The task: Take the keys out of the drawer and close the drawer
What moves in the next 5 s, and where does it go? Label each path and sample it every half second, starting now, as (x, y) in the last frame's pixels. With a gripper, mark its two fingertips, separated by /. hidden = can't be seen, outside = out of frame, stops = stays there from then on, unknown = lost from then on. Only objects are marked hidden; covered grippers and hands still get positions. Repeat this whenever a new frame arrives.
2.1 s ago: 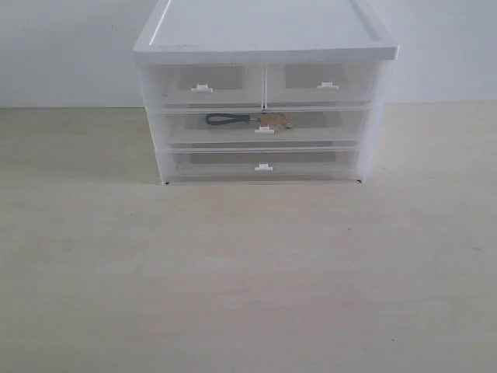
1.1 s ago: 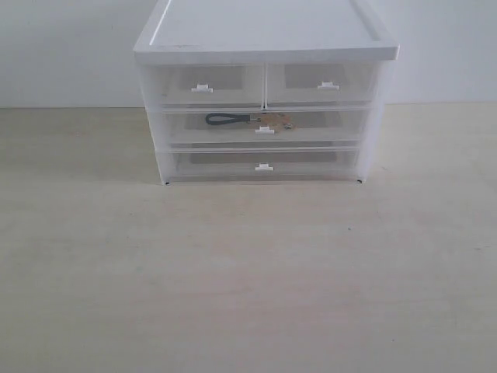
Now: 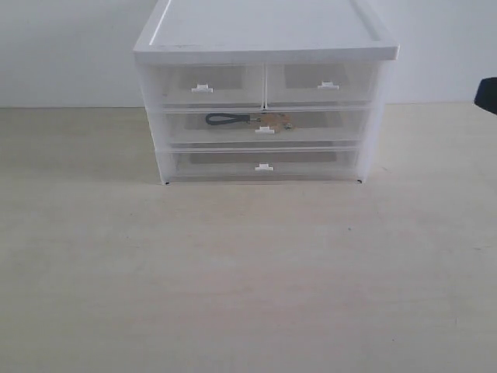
robot's left gripper: outside outside outside (76, 35)/(79, 36) (163, 82)/(166, 83) (176, 88)/(179, 89) (178, 83)/(180, 83) stops
robot's right gripper: (483, 89)/(484, 89) (424, 81)/(424, 81) (389, 109)/(389, 109) (365, 129)/(365, 129) (326, 186)/(326, 186) (325, 175)/(325, 175) (328, 174)/(328, 174) (330, 183)/(330, 183) (309, 141)/(309, 141) (281, 160)/(281, 160) (253, 159)/(255, 159)

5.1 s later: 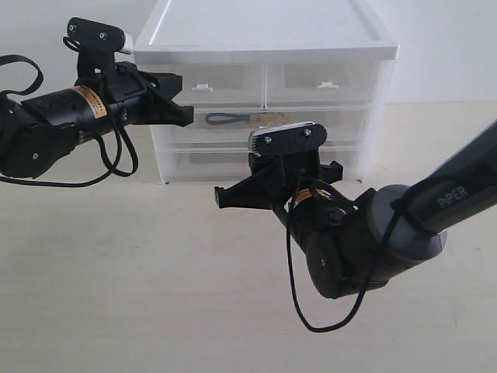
robot's right gripper: (251, 159)/(261, 157) (242, 144)/(278, 140) (247, 130)/(284, 128) (240, 134)/(275, 132) (242, 137)/(276, 135) (248, 135)/(283, 134) (256, 134)/(278, 133) (257, 135)/(275, 134) (256, 135)/(274, 135) stops

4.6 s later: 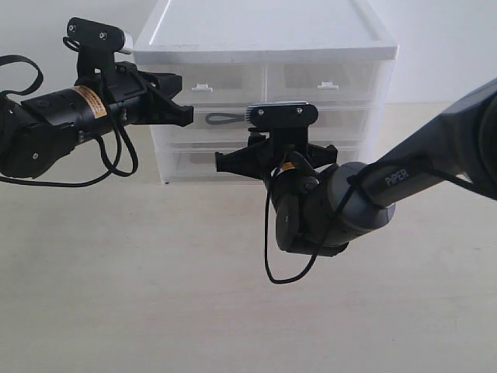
gold keychain with dark strap: (252, 120) (252, 122) (251, 131) (251, 141) (251, 147) (251, 154) (251, 159) stops
wide clear plastic drawer: (264, 126) (264, 127) (263, 134) (263, 142) (264, 148) (264, 153) (265, 158) stops
robot's right gripper: (255, 136)/(273, 135) (254, 137)/(272, 136) (250, 150)/(268, 148) (250, 161)/(269, 159) (246, 182)/(266, 179) (247, 187)/(267, 183) (235, 176)/(282, 173) (276, 116)/(325, 107) (286, 44)/(286, 44) (223, 27)/(224, 27) (322, 94)/(322, 94)

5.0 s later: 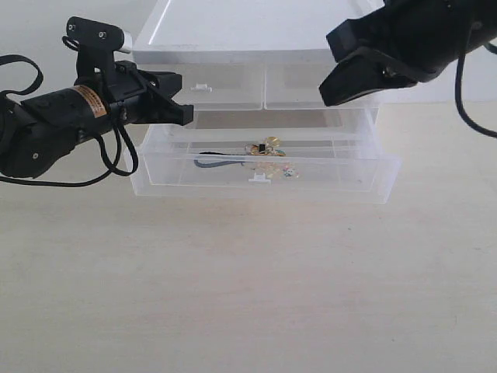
gold keychain with dark strap: (251, 159) (251, 159) (251, 159) (251, 159) (251, 159) (251, 159) (251, 159) (251, 160) (254, 165) (256, 170) (256, 170)
robot's right gripper: (322, 94)/(322, 94) (285, 105)/(285, 105) (260, 101)/(260, 101) (267, 120)/(267, 120) (274, 135)/(274, 135) (286, 159)/(289, 151) (265, 167)/(278, 133) (262, 170)/(264, 163) (270, 178)/(272, 172) (266, 195)/(275, 175) (261, 177)/(278, 145)

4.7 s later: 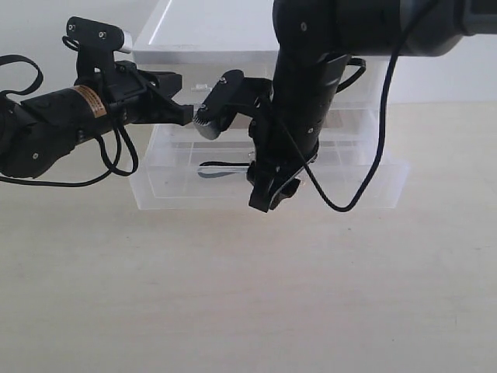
robot's right gripper: (264, 206)/(279, 175) (252, 133)/(275, 102) (243, 79)/(285, 72) (237, 121)/(275, 112) (232, 148)/(283, 137) (243, 164)/(284, 137) (239, 167)/(287, 153) (241, 145)/(292, 149) (249, 159)/(293, 162) (272, 162)/(275, 162) (275, 148)/(275, 148)

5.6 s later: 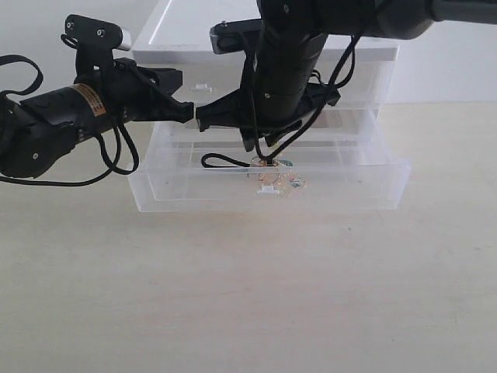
gold keychain with dark strap: (259, 169) (259, 169) (259, 169) (259, 171) (259, 172) (264, 171) (272, 154) (275, 117) (337, 94) (355, 169) (307, 250)
robot's right gripper: (246, 145)/(266, 141) (238, 156)/(282, 141) (246, 161)/(287, 142) (242, 173)/(281, 155) (235, 175)/(274, 159) (250, 171)/(273, 165) (262, 165)/(271, 162) (264, 122)/(270, 121) (401, 18)/(409, 16) (368, 157)/(370, 157) (337, 212)/(351, 210)

